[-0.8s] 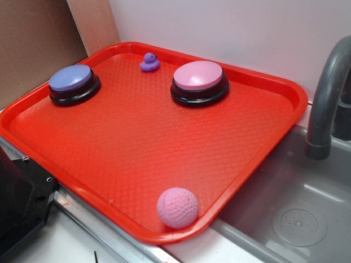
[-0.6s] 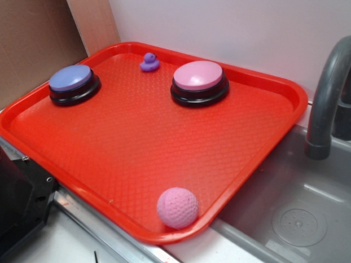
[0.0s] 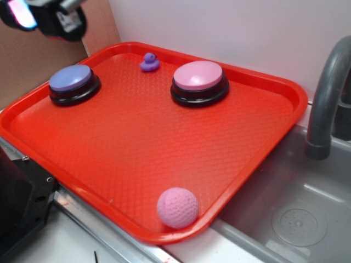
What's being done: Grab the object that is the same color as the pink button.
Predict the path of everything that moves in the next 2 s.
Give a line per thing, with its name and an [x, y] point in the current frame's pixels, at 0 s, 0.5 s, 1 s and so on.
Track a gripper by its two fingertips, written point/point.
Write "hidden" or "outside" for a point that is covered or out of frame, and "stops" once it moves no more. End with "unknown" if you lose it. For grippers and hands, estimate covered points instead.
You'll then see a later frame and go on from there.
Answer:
robot's right gripper: [40, 33]/[72, 42] [75, 125]/[116, 139] [131, 164]/[166, 194] [159, 190]/[187, 228] [162, 206]/[180, 232]

